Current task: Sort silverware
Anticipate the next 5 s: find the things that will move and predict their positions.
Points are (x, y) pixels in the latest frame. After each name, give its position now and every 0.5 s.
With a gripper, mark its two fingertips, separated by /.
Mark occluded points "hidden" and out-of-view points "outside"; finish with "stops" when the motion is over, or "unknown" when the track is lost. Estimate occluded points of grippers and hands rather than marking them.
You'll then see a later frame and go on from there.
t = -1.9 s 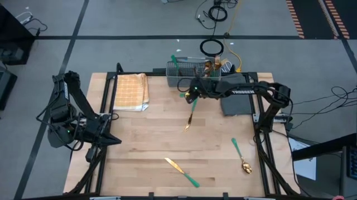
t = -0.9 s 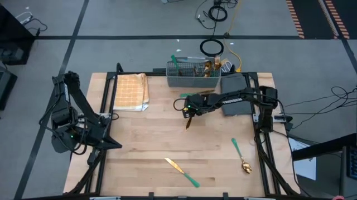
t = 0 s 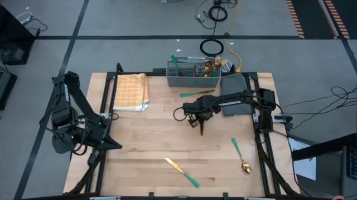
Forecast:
gold knife with green handle: (201, 118) (201, 118) (199, 117) (197, 118) (195, 119) (185, 114) (185, 114) (185, 114) (184, 113) (181, 112) (181, 116)
robot's right gripper: (202, 119)/(205, 118) (198, 113)/(202, 111) (199, 119)/(202, 117) (198, 117)/(198, 117) (192, 115)/(192, 115) (180, 105)/(180, 105) (180, 106)/(183, 102) (177, 109)/(180, 104) (180, 114)/(183, 109) (182, 114)/(182, 114) (175, 115)/(175, 115)

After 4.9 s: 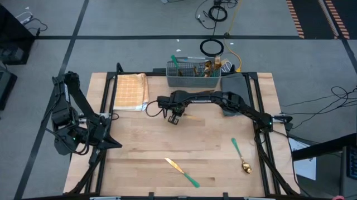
gold knife with green handle: (182, 116) (176, 119) (176, 119) (176, 120) (177, 120) (178, 120) (177, 117) (176, 116) (176, 117) (177, 119) (172, 122)
robot's left gripper: (122, 146)/(122, 147) (122, 146)/(122, 147) (123, 146)/(122, 146) (123, 145)/(123, 146) (123, 143)/(123, 144) (123, 143)/(123, 143) (123, 143)/(123, 143) (124, 141)/(124, 142) stops
robot's right gripper: (178, 114)/(178, 113) (172, 114)/(172, 114) (170, 120)/(169, 113) (172, 123)/(170, 116) (177, 123)/(176, 121) (175, 121)/(175, 121) (169, 119)/(169, 119) (172, 119)/(170, 115) (177, 120)/(176, 119) (173, 123)/(173, 123) (166, 122)/(166, 122)

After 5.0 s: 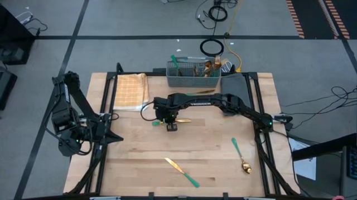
gold knife with green handle: (172, 122) (162, 112) (156, 84) (164, 61) (165, 65) (155, 74) (145, 82) (139, 87) stops
robot's left gripper: (124, 139)/(124, 140) (124, 140)/(124, 141) (125, 141)/(125, 142) (125, 146)/(125, 146) (126, 144)/(126, 145) (127, 140)/(127, 140) (136, 99)/(136, 99) (144, 73)/(147, 76) (140, 78)/(142, 81) (140, 83)/(142, 86) (140, 86)/(142, 89)
robot's right gripper: (166, 122)/(166, 122) (156, 113)/(156, 113) (150, 80)/(150, 80) (162, 54)/(162, 54) (167, 57)/(167, 57) (176, 73)/(176, 72) (188, 108)/(189, 102) (192, 121)/(191, 114) (193, 127)/(192, 120) (193, 129)/(193, 122) (192, 129)/(192, 123)

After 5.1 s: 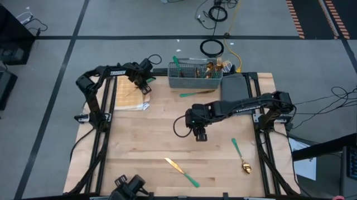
gold knife with green handle: (139, 87) (139, 87) (145, 81) (158, 57) (172, 64) (177, 64) (181, 63) (184, 65) stops
robot's left gripper: (140, 86)/(142, 89) (142, 84)/(143, 85) (149, 78)/(149, 78) (159, 57)/(160, 57) (174, 62)/(175, 63) (181, 58)/(182, 59) (184, 57)/(184, 58) (184, 58)/(187, 61) (193, 69)/(195, 74) (187, 81)/(187, 81) (185, 85)/(185, 85)
robot's right gripper: (192, 131)/(191, 124) (191, 136)/(190, 129) (192, 136)/(191, 129) (193, 148)/(193, 141) (194, 158)/(194, 151) (192, 162)/(192, 155) (191, 162)/(191, 155) (193, 165)/(193, 158) (194, 166)/(194, 159) stops

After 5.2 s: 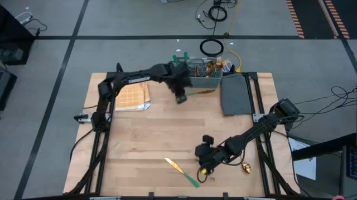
robot's left gripper: (184, 96)/(184, 96) (158, 107)/(158, 107) (128, 95)/(128, 95) (128, 93)/(128, 94) (127, 93)/(128, 93) (127, 93)/(127, 93) (126, 93)/(126, 94) (128, 88)/(128, 88) (134, 93)/(134, 94) stops
robot's right gripper: (194, 161)/(195, 154) (196, 113)/(197, 113) (198, 98)/(198, 98) (203, 97)/(203, 97) (204, 99)/(204, 99) (193, 94)/(193, 94) (192, 95)/(192, 95) (188, 100)/(188, 100) (187, 106)/(187, 106) (191, 93)/(191, 93) (193, 93)/(193, 93)

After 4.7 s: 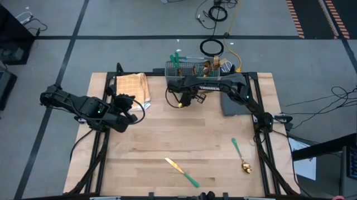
gold knife with green handle: (197, 93) (197, 93) (197, 94) (199, 106) (200, 112) (200, 112) (200, 112) (199, 112) (196, 111) (192, 110) (184, 91)
robot's right gripper: (192, 93)/(192, 93) (194, 93)/(194, 93) (193, 95)/(193, 95) (195, 116)/(195, 116) (187, 117)/(187, 117) (197, 105)/(198, 101) (193, 110)/(197, 105) (193, 111)/(196, 107) (194, 111)/(195, 111) (191, 114)/(191, 114) (176, 90)/(176, 90)

